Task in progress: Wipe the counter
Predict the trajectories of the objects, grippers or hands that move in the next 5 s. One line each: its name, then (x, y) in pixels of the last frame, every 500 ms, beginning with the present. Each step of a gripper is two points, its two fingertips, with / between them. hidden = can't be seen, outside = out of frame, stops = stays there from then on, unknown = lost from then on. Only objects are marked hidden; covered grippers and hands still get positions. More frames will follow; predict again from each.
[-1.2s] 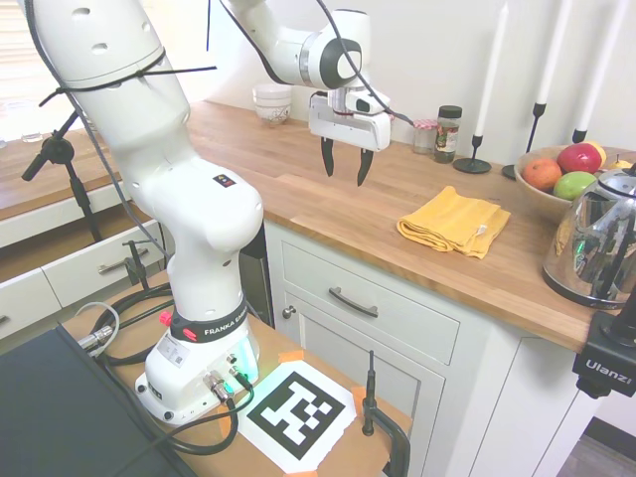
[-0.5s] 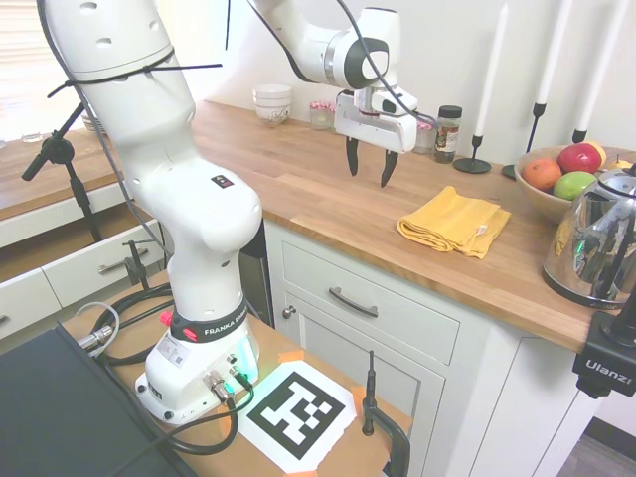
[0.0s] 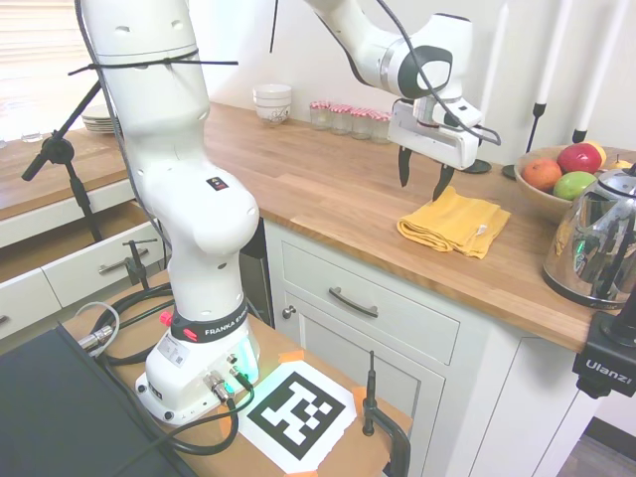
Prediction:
yellow cloth: (454, 223) (454, 223) (454, 223) (454, 223) (452, 222) (449, 219) (448, 216) (444, 212) (426, 203) (390, 190) (363, 184)
gripper: (439, 197)/(411, 184) (471, 211)/(441, 194) (487, 221)/(456, 202) (472, 227)/(443, 209) (470, 226)/(441, 208) (467, 225)/(443, 210) (457, 218)/(447, 212) (451, 213)/(448, 212) (437, 203)/(435, 202) (390, 185)/(389, 185) (368, 177)/(366, 177)

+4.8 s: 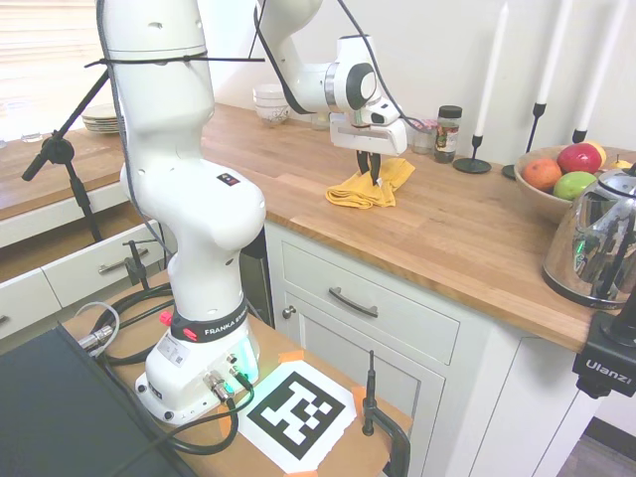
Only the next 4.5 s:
yellow cloth: (370, 185) (354, 182) (334, 178) (336, 178) (364, 182) (405, 189) (441, 197) (456, 202) stops
gripper: (375, 178)/(374, 178) (357, 177)/(356, 177) (332, 172)/(331, 172) (334, 173)/(332, 172) (370, 178)/(369, 178) (410, 184)/(409, 184) (449, 195)/(448, 194) (464, 202)/(462, 201) (467, 203)/(462, 201) (469, 208)/(452, 201)

